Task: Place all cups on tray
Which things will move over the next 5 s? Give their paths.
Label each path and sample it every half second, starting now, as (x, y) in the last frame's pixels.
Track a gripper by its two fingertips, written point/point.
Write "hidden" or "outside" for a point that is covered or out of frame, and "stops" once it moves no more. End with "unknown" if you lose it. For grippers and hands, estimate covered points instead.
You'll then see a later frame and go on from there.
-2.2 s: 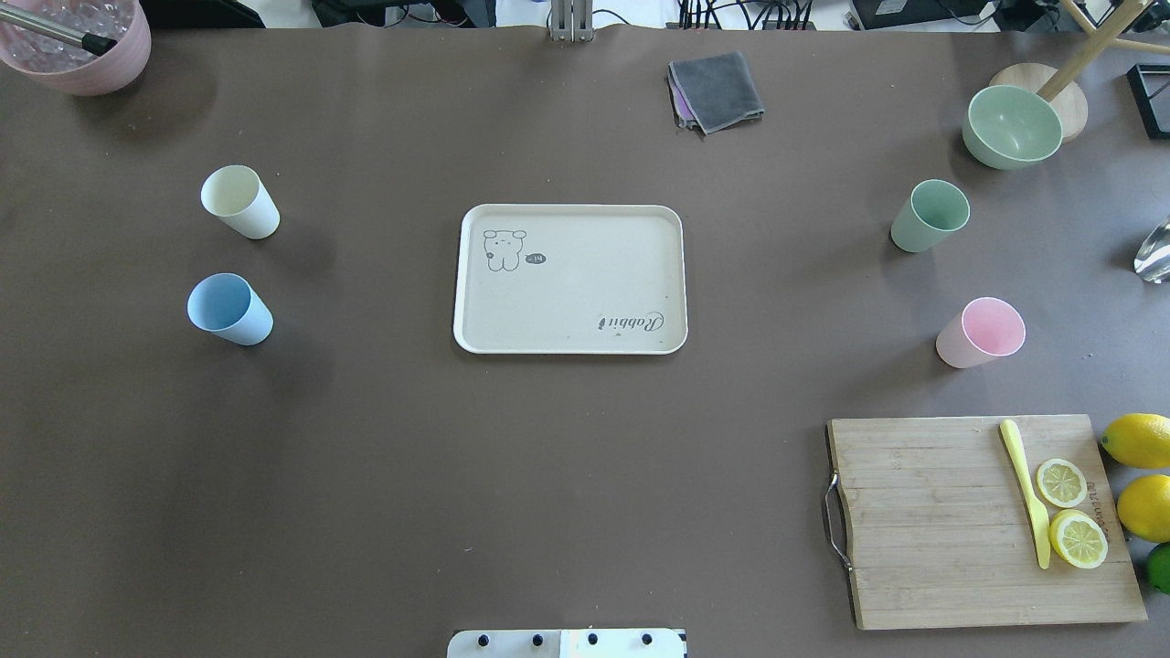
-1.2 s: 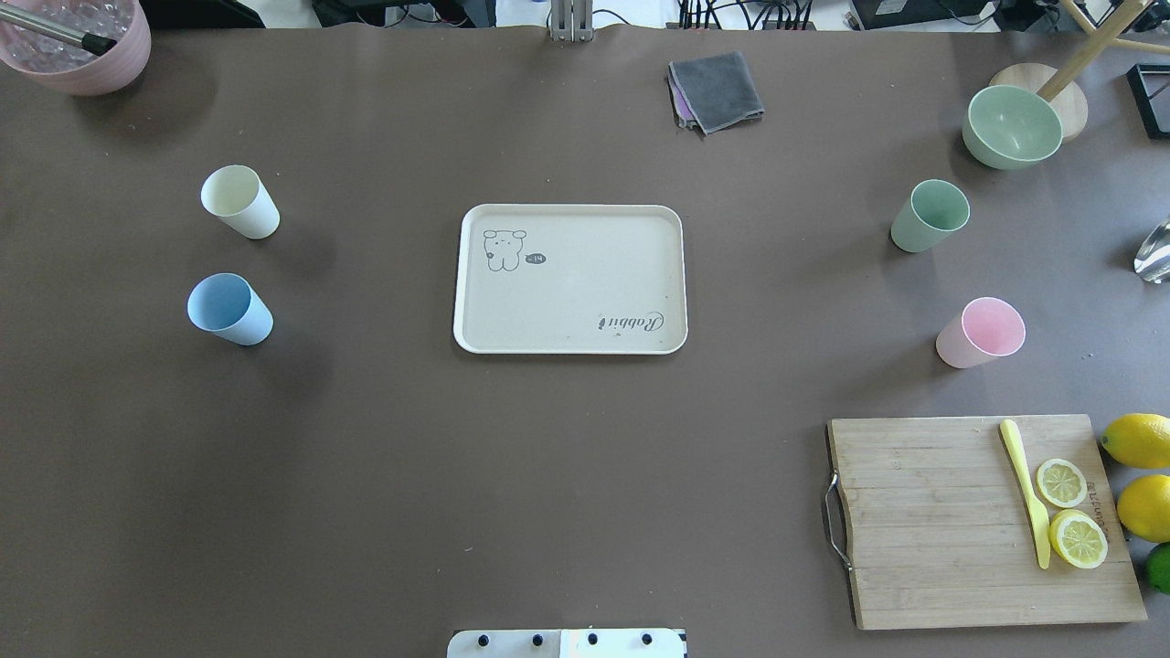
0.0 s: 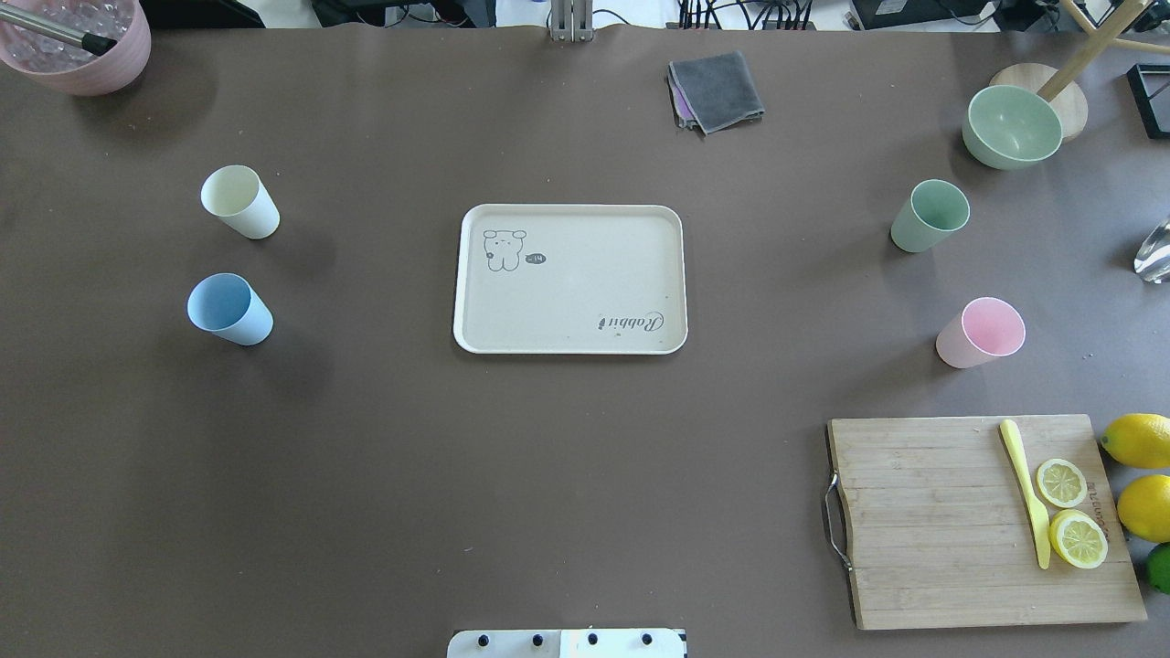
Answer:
cream cup: (239, 201) (239, 201) (239, 201) (241, 202) (251, 199) (284, 181) (372, 185) (460, 209) (484, 217) stops
robot's left gripper: outside outside (135, 153)/(195, 158) (195, 176)/(241, 182) (225, 208)/(235, 209) (271, 182)/(273, 182) (403, 199)/(405, 199) (460, 216)/(463, 216) (431, 205)/(482, 201) (280, 186)/(345, 187) (137, 245)/(200, 261)
robot's right gripper: outside (1135, 176)/outside (976, 188)/(1047, 188) (960, 192)/(1030, 192) stops

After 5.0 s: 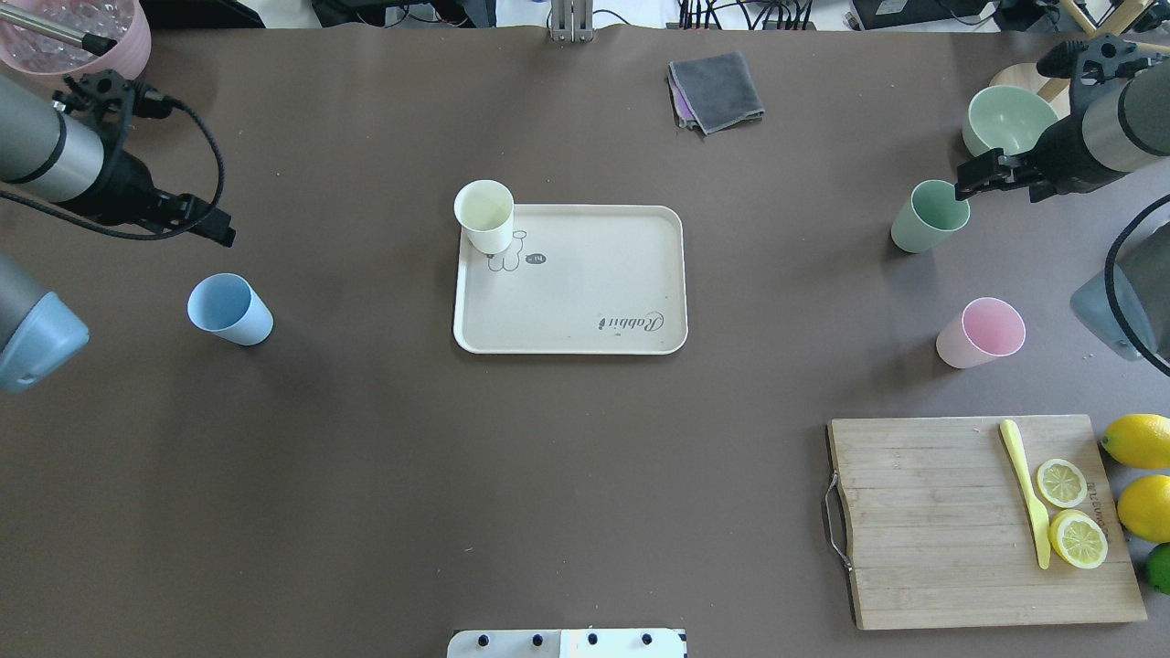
blue cup: (230, 309) (230, 309) (246, 298) (264, 286) (293, 277) (368, 283) (443, 288) (501, 292) stops
robot's left gripper: (135, 246)/(198, 263) (133, 274)/(188, 290) (161, 288)/(208, 303) (193, 296)/(210, 302) (271, 257)/(272, 257) (411, 266)/(413, 266) (473, 278)/(475, 278) (452, 262)/(499, 265) (298, 182)/(366, 187) (229, 170)/(296, 181) (226, 169)/(292, 180)
robot's right gripper: (960, 194)/(1030, 195) (960, 194)/(1030, 194) (960, 194)/(1030, 195) (960, 194)/(1030, 195) (960, 194)/(1030, 195) (960, 194)/(1030, 195) (960, 195)/(1030, 196) (957, 194)/(1027, 194) (958, 182)/(1027, 178) (959, 193)/(1025, 187) (943, 220)/(992, 213)

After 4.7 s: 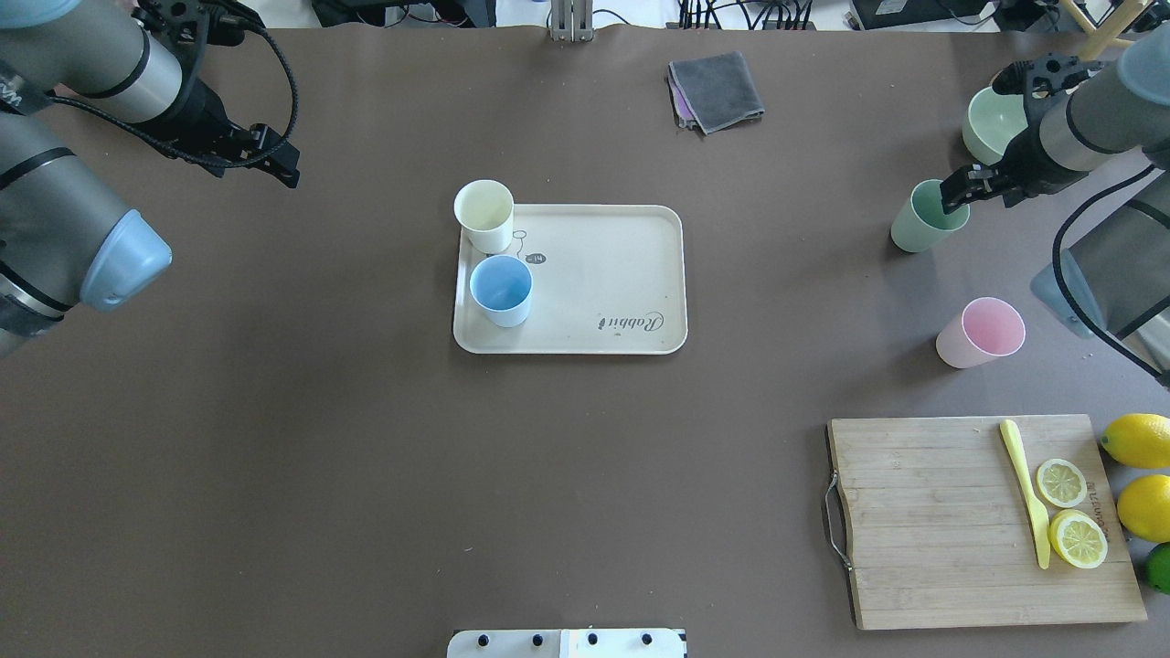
green cup: (931, 216) (929, 216) (841, 209) (745, 201) (669, 209) (637, 222) stops
pink cup: (982, 333) (982, 333) (982, 333) (982, 333) (982, 333) (982, 333) hidden hidden (980, 331) (975, 326) (953, 312)
robot's right gripper: (948, 207)/(1007, 201) (945, 225)/(981, 220) (935, 205)/(938, 205) (809, 184)/(812, 185) (674, 223)/(677, 224) (652, 219)/(685, 228) (763, 214)/(833, 222) (908, 280)/(979, 278) (991, 327)/(1060, 319) (994, 322)/(1033, 317) (971, 298)/(974, 298)

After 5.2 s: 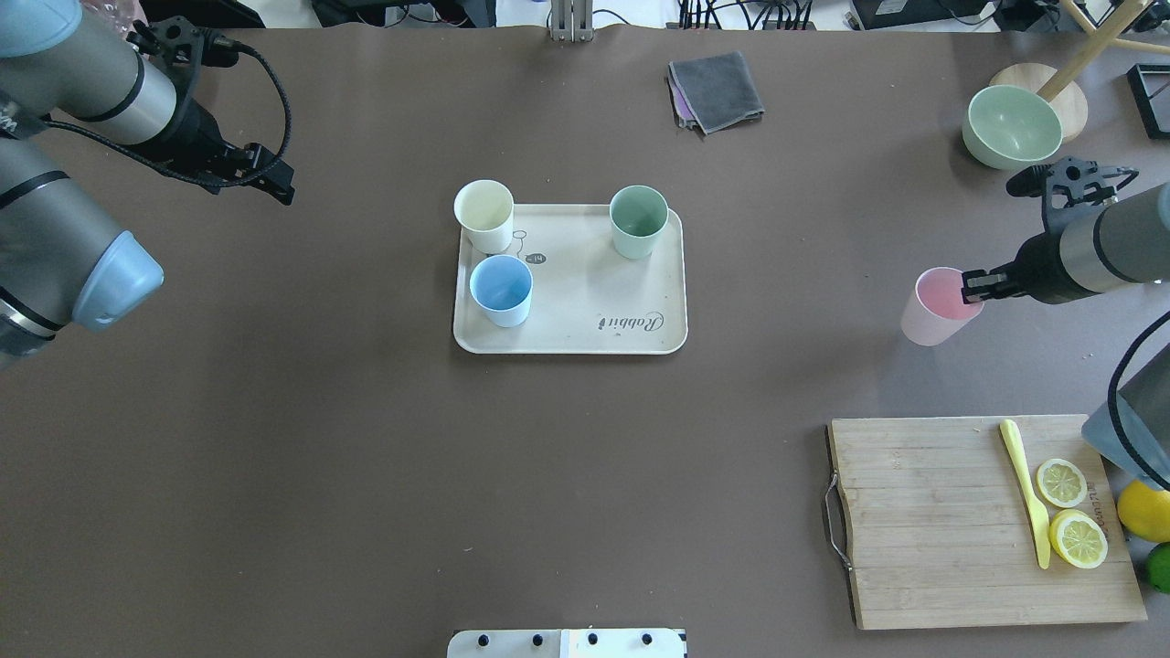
pink cup: (941, 305) (749, 276) (626, 296) (629, 305) stops
robot's left gripper: (223, 186)/(288, 197) (225, 185)/(291, 196) (226, 185)/(292, 196) (224, 187)/(289, 198) (213, 184)/(279, 195) (85, 147)/(150, 161) outside outside outside outside outside
robot's right gripper: (939, 282)/(942, 282) (755, 276)/(758, 276) (652, 289)/(655, 290) (633, 275)/(676, 283) (680, 233)/(751, 240) (878, 171)/(955, 166) (1167, 166)/outside outside outside outside outside

